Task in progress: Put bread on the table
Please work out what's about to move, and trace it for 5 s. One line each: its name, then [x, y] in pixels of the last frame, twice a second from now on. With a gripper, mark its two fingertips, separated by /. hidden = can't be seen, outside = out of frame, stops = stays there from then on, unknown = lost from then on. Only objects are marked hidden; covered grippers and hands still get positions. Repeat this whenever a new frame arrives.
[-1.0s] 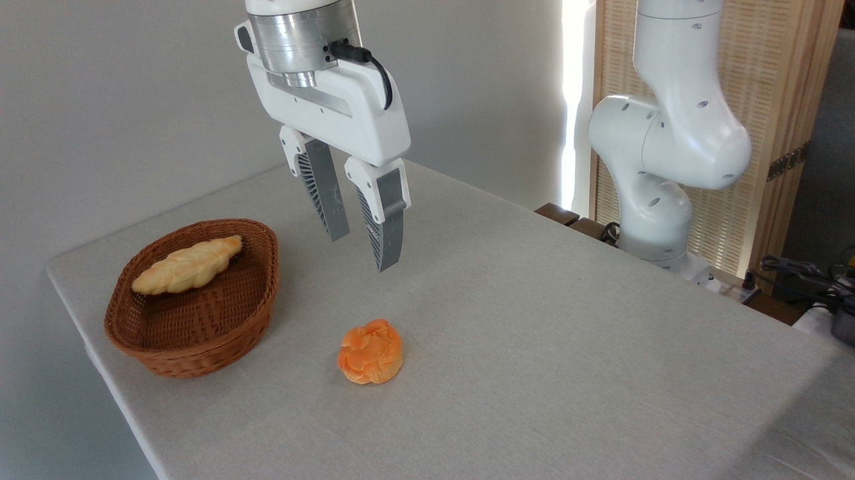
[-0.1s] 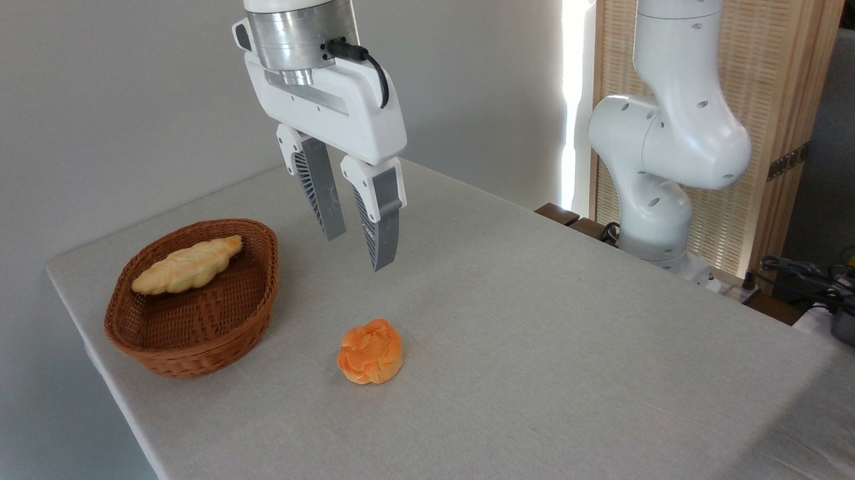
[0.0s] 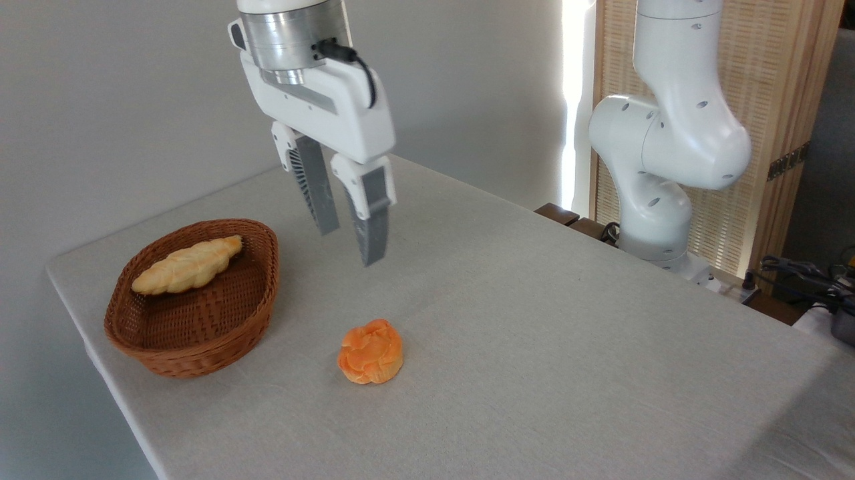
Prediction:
long golden bread roll: [187, 267] [187, 267] [187, 267] [187, 268] [187, 268] [188, 270] [185, 259] [223, 238] [324, 225] [354, 225] [374, 290]
robot gripper: [329, 232]/[373, 263] [223, 237]/[258, 266] [154, 257]/[190, 288] [158, 260]/[188, 289] [168, 263]/[192, 296] [171, 268]/[189, 290] [169, 260]/[186, 277] [208, 240]/[226, 257] [310, 231]/[324, 247] [340, 235]/[353, 251] [325, 217]/[349, 249]

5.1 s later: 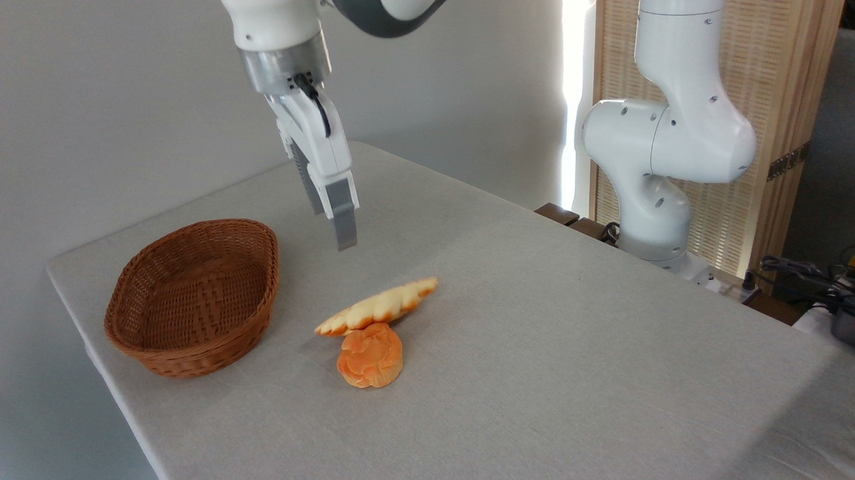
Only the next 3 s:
robot gripper: [321, 212]/[347, 248] [299, 212]/[330, 249] [307, 230]/[352, 265] [311, 230]/[356, 263] [314, 234]/[361, 267] [317, 237]/[365, 269] [319, 240]/[367, 271]

